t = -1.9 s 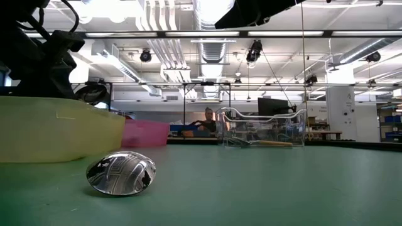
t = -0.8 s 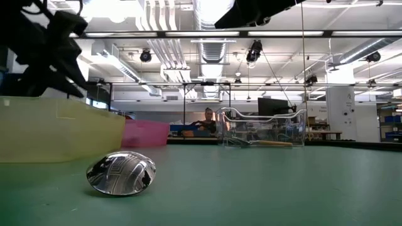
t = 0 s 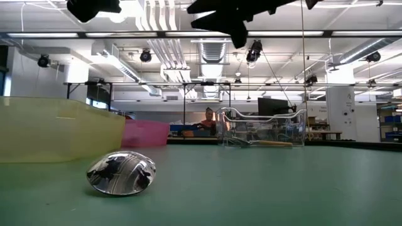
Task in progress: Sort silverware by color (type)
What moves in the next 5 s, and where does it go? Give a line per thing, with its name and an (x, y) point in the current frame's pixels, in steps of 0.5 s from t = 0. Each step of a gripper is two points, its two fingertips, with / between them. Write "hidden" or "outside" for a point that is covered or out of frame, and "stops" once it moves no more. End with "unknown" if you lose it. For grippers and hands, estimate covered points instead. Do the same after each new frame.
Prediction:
metal spoon with wooden handle: (121, 171) (121, 171) (121, 171) (121, 171) (121, 171) (146, 168) (177, 161) (227, 109) (229, 50) (219, 35) (213, 34)
robot's left gripper: (120, 11)/(118, 7) (98, 7)/(93, 1) outside outside outside outside outside outside (114, 12)/(111, 10) (149, 17)/(147, 19) (176, 43)/(176, 51)
robot's right gripper: (188, 13)/(191, 25) (143, 34)/(152, 49) (129, 82)/(149, 95) (122, 134)/(146, 139) (117, 137)/(142, 140) (128, 170)/(150, 168) (160, 171)/(163, 170) (228, 114)/(229, 113) (224, 56)/(225, 57) (214, 39)/(215, 41) (204, 41)/(205, 43)

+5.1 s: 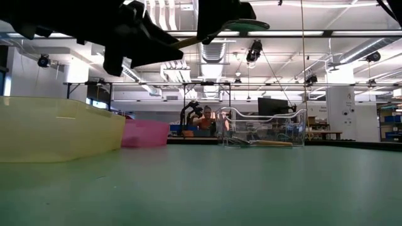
metal spoon with wooden handle: (212, 35) (214, 33) (207, 26) (194, 11) (126, 0) (105, 3) (106, 6) (114, 11) (121, 16) stops
robot's left gripper: (180, 45)/(181, 54) (187, 48)/(188, 52) (187, 54)/(187, 54) (181, 45)/(180, 45) outside outside outside (122, 31)/(122, 31) (122, 35)/(121, 34) (123, 32)/(122, 31) (125, 28)/(124, 27)
robot's right gripper: (204, 41)/(205, 43) (205, 40)/(206, 42) (196, 37)/(202, 44) outside outside outside outside outside outside outside outside

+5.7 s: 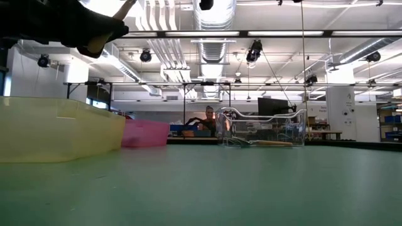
metal spoon with wooden handle: (124, 11) (171, 45) (218, 80) (246, 104) (248, 112) (245, 114) (243, 115) (243, 117) stops
robot's left gripper: (128, 30)/(125, 27) (126, 18)/(123, 11) (120, 16)/(121, 9) (121, 19)/(122, 12) (122, 21)/(123, 14) (123, 20)/(124, 13) (123, 21)/(124, 13) stops
robot's right gripper: outside (182, 9)/(182, 10) (238, 55)/(239, 55) (250, 83)/(250, 83) (255, 94)/(255, 94) (256, 96)/(257, 96) (249, 93)/(249, 93) (251, 102)/(251, 102) (251, 102)/(252, 102) (249, 101)/(255, 103) (248, 100)/(256, 102)

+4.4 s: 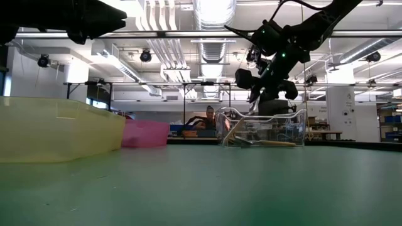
metal spoon with wooden handle: (244, 117) (244, 118) (245, 119) (246, 121) (256, 134) (259, 137) stops
robot's left gripper: (125, 23)/(126, 15) (125, 23)/(126, 15) (125, 22)/(126, 14) (125, 22)/(126, 14) (125, 21)/(126, 13) (134, 6)/outside (135, 37)/(135, 37) (124, 90)/(124, 90) (108, 118)/(108, 118) (106, 130)/(106, 130) (110, 128)/(110, 128)
robot's right gripper: (250, 102)/(255, 103) (249, 101)/(256, 102) (247, 98)/(257, 101) (249, 99)/(259, 101) (246, 84)/(256, 85) (226, 62)/(234, 67) (238, 64)/(240, 66) (233, 70)/(233, 70) (228, 75)/(228, 75) (228, 80)/(228, 80) (228, 81)/(228, 81)

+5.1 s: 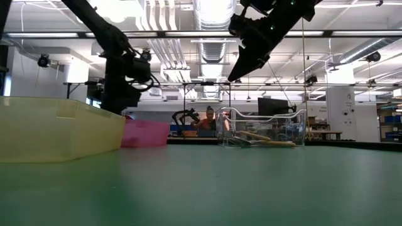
robot's left gripper: (110, 127)/(110, 127) (113, 135)/(113, 135) (110, 136)/(110, 136) (129, 113)/(129, 113) (137, 52)/(137, 52) (120, 44)/(120, 44) (115, 49)/(115, 49) (115, 39)/(115, 39) (115, 44)/(115, 44) (104, 35)/(104, 35) (101, 38)/(100, 38)
robot's right gripper: (228, 81)/(228, 81) (231, 85)/(231, 85) (231, 84)/(231, 84) (230, 83)/(230, 83) (200, 41)/(200, 41) (197, 39)/(197, 39) (199, 44)/(199, 44) (199, 44)/(199, 44) (203, 48)/(203, 48) (224, 42)/(223, 42) (263, 38)/(263, 38)

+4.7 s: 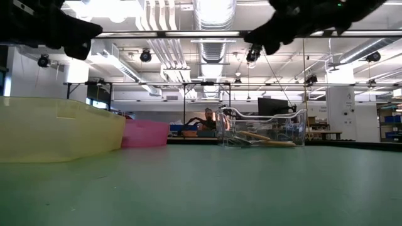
robot's left gripper: (101, 31)/(101, 31) (101, 39)/(101, 39) (100, 38)/(100, 38) (100, 41)/(100, 41) (96, 42)/(96, 42) (97, 54)/(97, 54) (101, 53)/(101, 53) (105, 65)/(105, 65) stops
robot's right gripper: (241, 39)/(241, 39) (274, 37)/(274, 37) (296, 41)/(296, 41) (308, 47)/(308, 48) (313, 55)/(312, 55) (314, 67)/(313, 67) (313, 77)/(312, 77) (311, 81)/(311, 81) stops

